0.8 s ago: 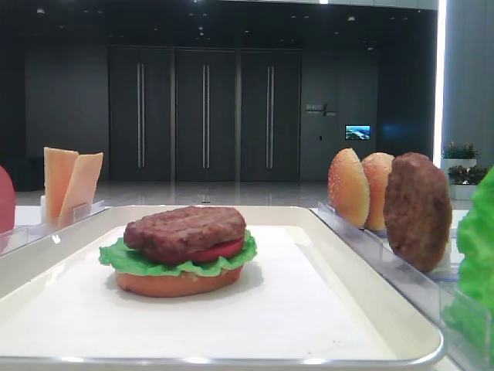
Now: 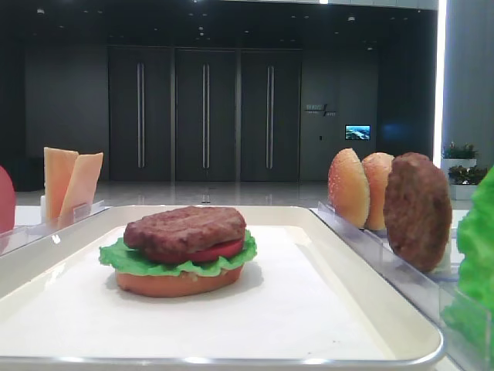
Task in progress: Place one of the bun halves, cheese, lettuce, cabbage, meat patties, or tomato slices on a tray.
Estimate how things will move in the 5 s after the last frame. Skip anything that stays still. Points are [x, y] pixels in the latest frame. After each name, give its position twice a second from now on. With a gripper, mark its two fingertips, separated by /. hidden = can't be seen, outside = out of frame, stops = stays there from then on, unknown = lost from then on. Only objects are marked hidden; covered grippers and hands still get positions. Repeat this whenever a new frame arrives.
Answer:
orange cheese slice: [80, 191] [80, 191] [80, 191] [80, 191] [80, 191] [80, 191] [80, 191] [84, 185] [102, 154] [92, 128] [123, 109]
robot's left gripper: outside outside outside outside [41, 110]/[73, 106] [61, 118]/[93, 114] [73, 159]/[104, 155] [87, 180]/[96, 179] [105, 105]/[107, 104] [84, 123]/[86, 122] [120, 95]/[122, 93]

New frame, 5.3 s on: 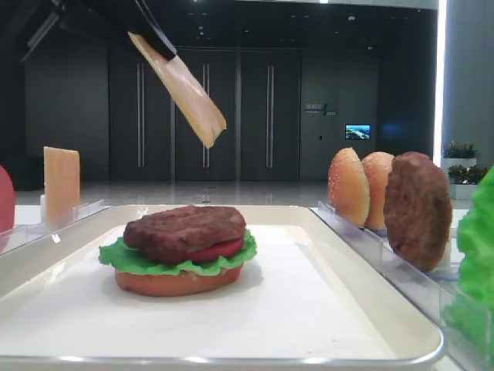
orange cheese slice: [181, 90] [198, 151] [195, 183] [183, 193] [179, 211] [179, 216] stops
robot's left gripper: [174, 74]/[176, 72] [199, 134]/[201, 132] [184, 166]/[186, 164] [169, 176]/[180, 165] [84, 210]/[135, 170] [87, 133]/[134, 105] outside/[5, 69] outside outside stops

